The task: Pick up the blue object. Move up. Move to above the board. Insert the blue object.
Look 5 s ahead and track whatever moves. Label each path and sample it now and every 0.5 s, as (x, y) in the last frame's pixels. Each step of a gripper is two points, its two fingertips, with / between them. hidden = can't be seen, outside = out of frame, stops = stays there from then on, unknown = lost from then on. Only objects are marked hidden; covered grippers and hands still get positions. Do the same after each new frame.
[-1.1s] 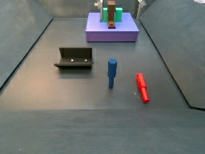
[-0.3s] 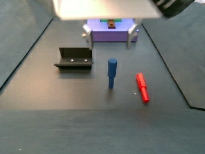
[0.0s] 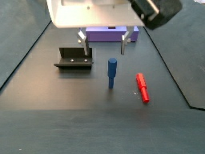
blue peg: (112, 73) (112, 73) (112, 73) (110, 71) (110, 71) (111, 55) (113, 39) (114, 23) (116, 3) hidden hidden
gripper: (88, 53)/(120, 53) (94, 61)/(124, 61) (94, 69)/(124, 70) (102, 68)/(115, 68) (102, 68)/(115, 69) (102, 69)/(116, 70) (102, 59)/(117, 59) (103, 21)/(122, 21) outside outside outside

